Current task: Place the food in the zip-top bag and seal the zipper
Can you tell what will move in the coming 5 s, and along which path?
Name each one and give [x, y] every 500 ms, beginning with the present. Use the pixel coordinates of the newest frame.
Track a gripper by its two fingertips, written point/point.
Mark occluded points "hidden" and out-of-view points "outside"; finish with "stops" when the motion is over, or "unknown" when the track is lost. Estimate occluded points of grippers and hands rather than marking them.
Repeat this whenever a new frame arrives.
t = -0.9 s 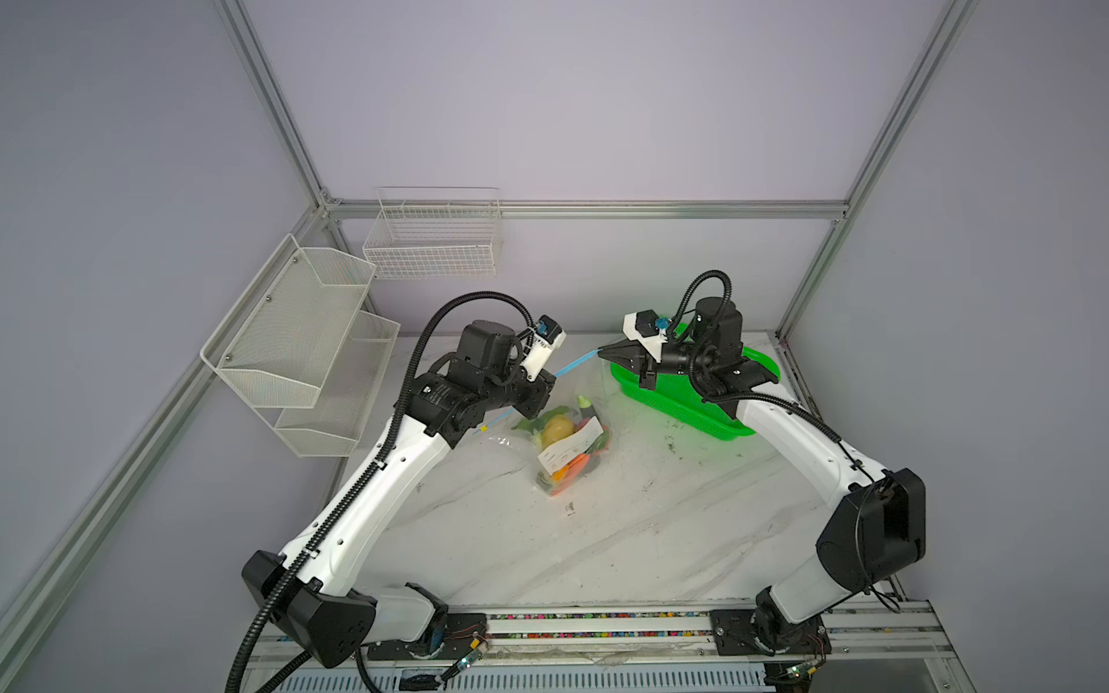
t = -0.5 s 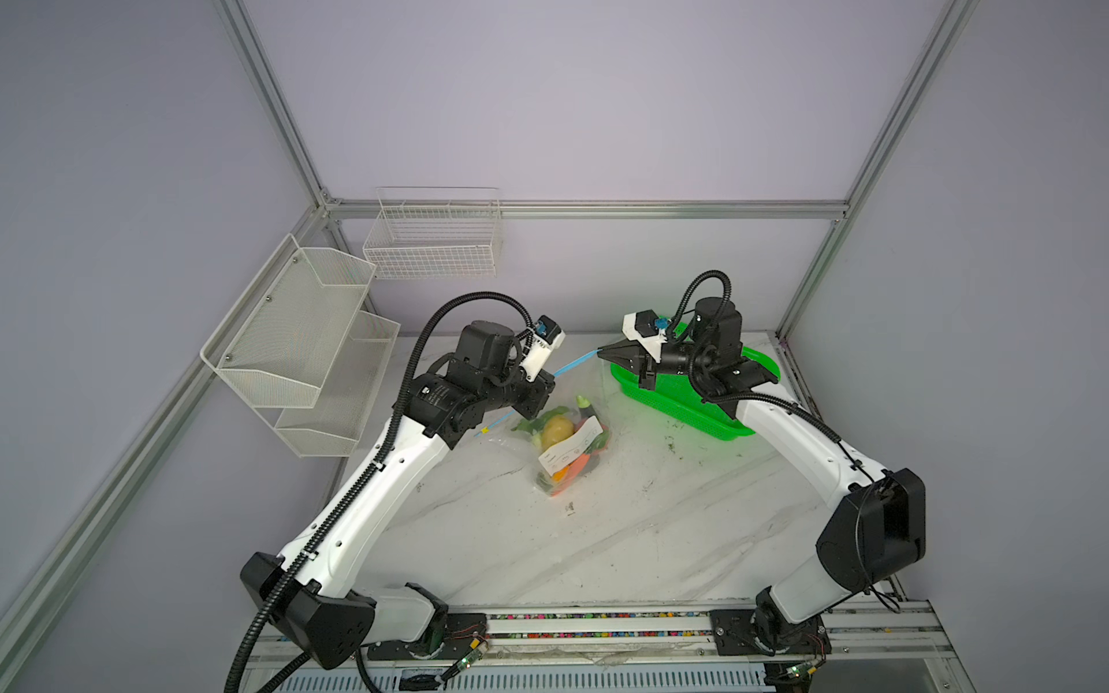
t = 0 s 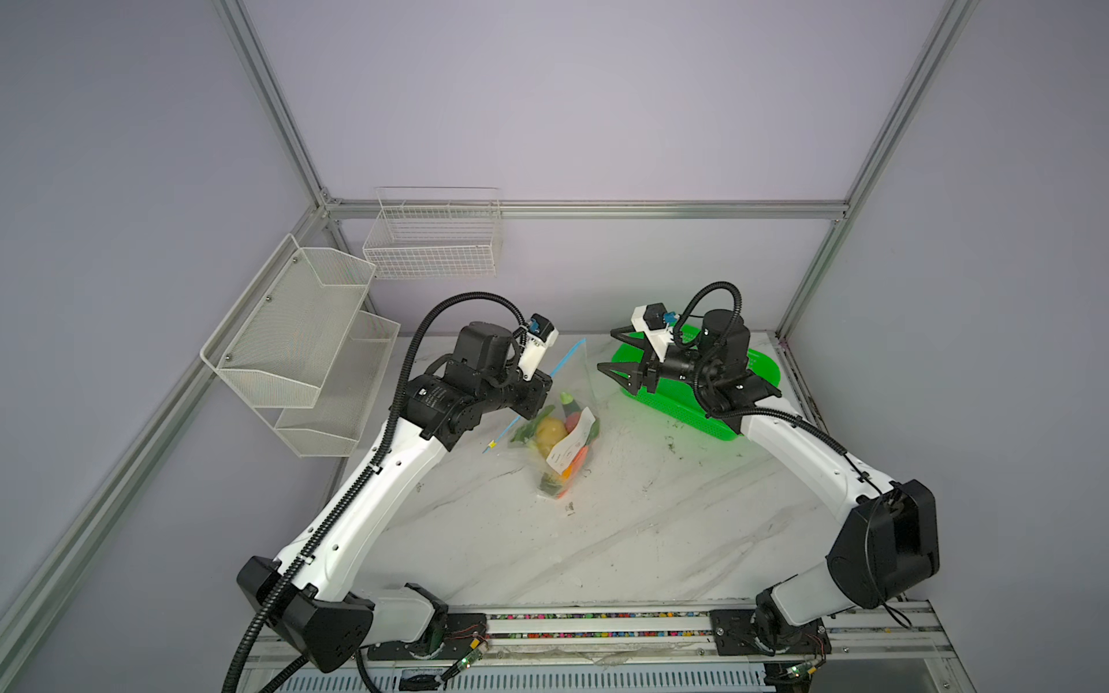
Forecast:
clear zip-top bag of toy food: [554, 430] [558, 431] [580, 442] [650, 435] [608, 440] [580, 447] [558, 464] [551, 470] [546, 476] stops
robot's left gripper: [548, 379]/[549, 379] [556, 381]/[557, 381] [595, 384]/[596, 384] [655, 384]/[655, 384] [592, 387]/[593, 386] [550, 408]/[551, 408] [501, 459]/[502, 458] [478, 467]/[497, 455] [482, 457]/[504, 444] [478, 455]/[508, 440] [429, 428]/[474, 418]
robot's right gripper: [599, 366]/[612, 334] [625, 356]/[651, 338] [654, 338]/[694, 336] [704, 296]/[749, 305] [684, 303]/[727, 308] [631, 321]/[671, 319] [565, 394]/[595, 382] [553, 433]/[574, 420] [564, 464]/[585, 453] [556, 470]/[581, 460] [662, 391]/[697, 396]

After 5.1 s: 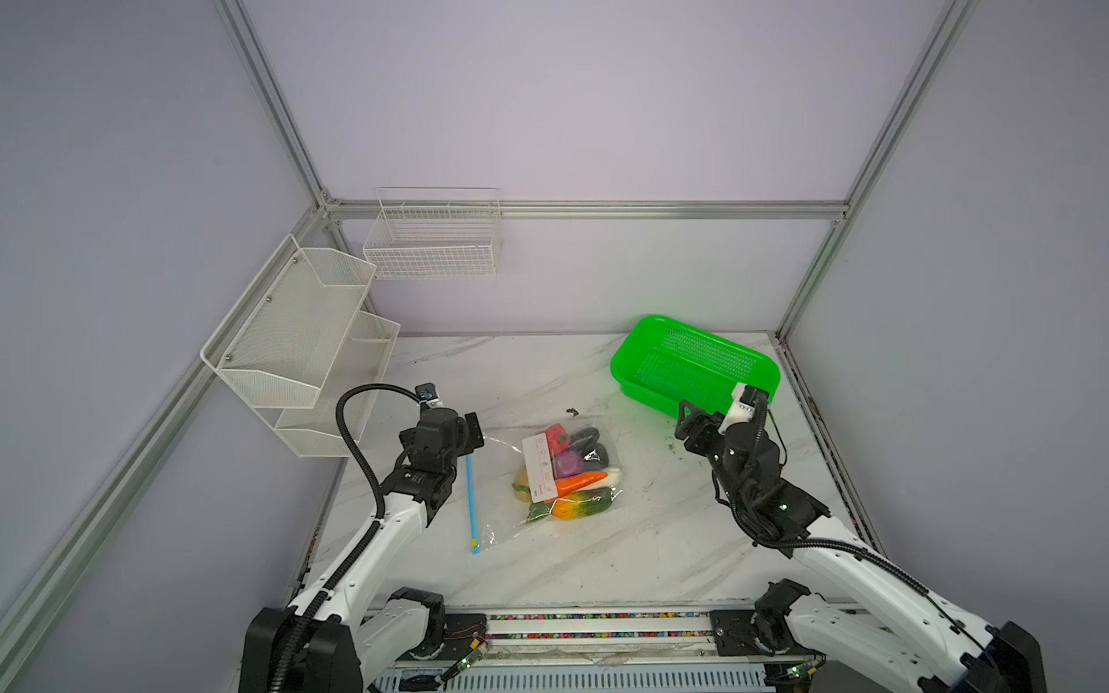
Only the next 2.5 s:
robot's right gripper: [684, 402]/[715, 414] [709, 423]/[737, 442] [707, 398]/[744, 402] [701, 402]/[743, 405] [701, 404]/[743, 407] [716, 393]/[757, 402]

